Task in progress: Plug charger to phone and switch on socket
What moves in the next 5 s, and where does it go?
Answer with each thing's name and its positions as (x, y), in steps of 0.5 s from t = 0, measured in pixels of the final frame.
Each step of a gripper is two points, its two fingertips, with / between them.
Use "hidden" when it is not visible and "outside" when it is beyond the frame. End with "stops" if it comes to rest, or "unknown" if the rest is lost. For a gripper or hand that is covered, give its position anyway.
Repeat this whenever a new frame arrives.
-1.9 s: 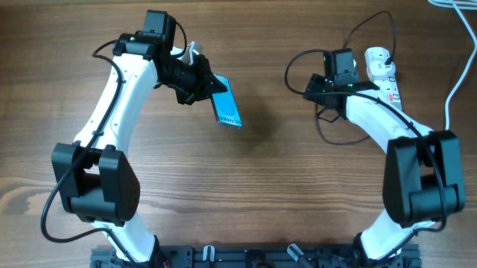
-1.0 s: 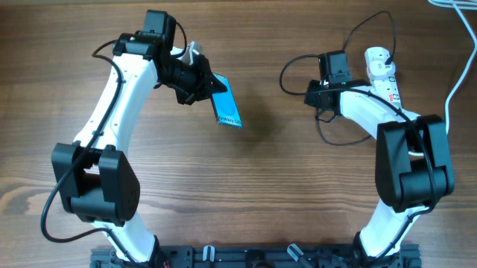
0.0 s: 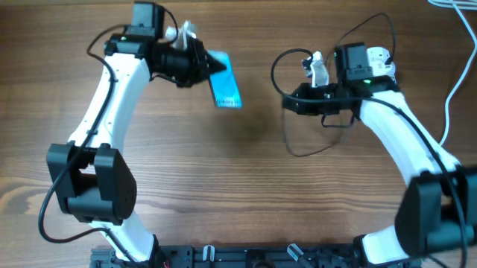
blue-screen Galaxy phone: (224, 79) (224, 64) (224, 55) (225, 45) (225, 38) stops
black charger cable plug: (283, 102) (249, 113) (231, 108) (229, 97) (229, 91) (229, 86) (230, 83) (231, 85) (231, 90) (230, 88) (229, 83)
robot's left gripper: (224, 67)/(225, 66) (227, 45)/(227, 45) (229, 41)/(229, 41) (229, 32)/(229, 32) (229, 24)/(229, 24) stops
robot's right gripper: (281, 105)/(282, 105) (249, 129)/(249, 129) (234, 115)/(234, 115) (232, 105)/(232, 105) (230, 98)/(230, 98) (230, 94)/(230, 94) (231, 91)/(231, 91) (231, 89)/(231, 89) (234, 100)/(234, 100) (232, 95)/(232, 95) (232, 90)/(232, 90)

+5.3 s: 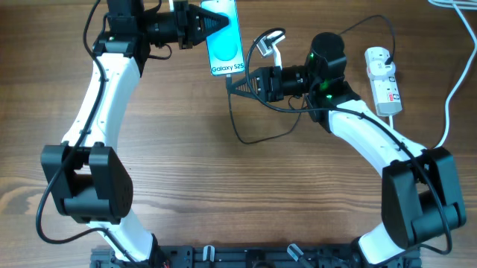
blue-screen Galaxy phone: (223, 36) (225, 42) (215, 35) (213, 34) (223, 42) (227, 48) (231, 42) (241, 61) (250, 93) (245, 106) (241, 112)
black charger cable plug: (229, 80) (229, 86) (222, 79) (222, 78) (231, 84) (234, 90) (238, 84) (245, 102) (252, 130) (246, 138) (242, 142)
robot's left gripper: (228, 24)/(228, 23) (230, 29)/(231, 29) (229, 32)/(230, 32) (223, 21)/(223, 20) (232, 31)/(232, 30) (234, 38)/(234, 38) (240, 33)/(241, 33) (230, 43)/(230, 43) (261, 89)/(261, 89) (251, 102)/(251, 102) (242, 107)/(245, 106)
robot's right gripper: (230, 89)/(230, 89) (232, 92)/(232, 92) (239, 83)/(237, 81) (223, 93)/(224, 92) (223, 95)/(223, 95) (225, 100)/(225, 100) (227, 93)/(228, 94) (239, 78)/(243, 79) (275, 80)/(288, 88) (310, 107)/(341, 113) (317, 114)/(350, 126)

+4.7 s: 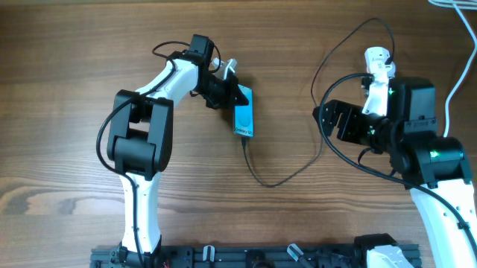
blue-screen Galaxy phone: (243, 111) (240, 113) (252, 112) stops
black charger cable plug: (244, 141) (241, 142) (253, 142) stops
robot's left gripper: (246, 104)/(247, 104) (240, 107)/(244, 106) (236, 109)/(243, 107) (186, 91)/(194, 88) (97, 147)/(148, 140) (82, 185)/(135, 173) (28, 256)/(84, 229) (26, 262)/(81, 234) stops
robot's right gripper: (316, 112)/(349, 121) (318, 114)/(350, 127) (318, 113)/(350, 127) (338, 106)/(354, 120) (402, 95)/(402, 96) (412, 88)/(412, 88) (412, 78)/(412, 79) (396, 79)/(397, 79) (397, 76)/(397, 76) (391, 79)/(391, 79) (399, 71)/(399, 72)

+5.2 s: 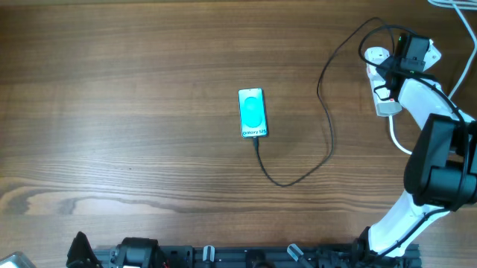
robot's left gripper: (26, 262)/(81, 234) (26, 262)/(81, 234) (31, 257)/(85, 231) outside (47, 229)/(81, 207) (90, 155)/(117, 136) (106, 154)/(132, 135) (109, 158)/(135, 137) stops
robot's right gripper: (399, 71)/(399, 71) (392, 78)/(393, 78) (385, 80)/(386, 80) (385, 63)/(385, 63) (390, 61)/(390, 61) (389, 66)/(390, 66) (388, 75)/(389, 75) (403, 91)/(403, 91) (411, 157)/(418, 161) (390, 160)/(431, 184) (369, 98)/(417, 99)

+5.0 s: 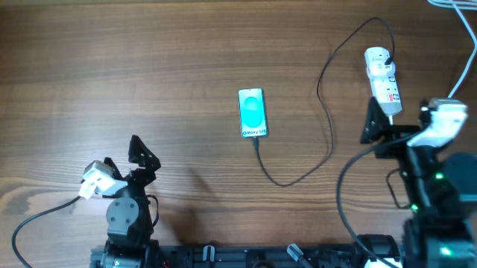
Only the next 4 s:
robot's left gripper: (109, 158)/(134, 137) (109, 158)/(134, 137) (109, 158)/(134, 137) (109, 158)/(134, 137) (103, 155)/(133, 138) (117, 147)/(154, 140) stops
robot's right gripper: (369, 98)/(417, 99) (355, 127)/(395, 127) (350, 135)/(389, 136) stops

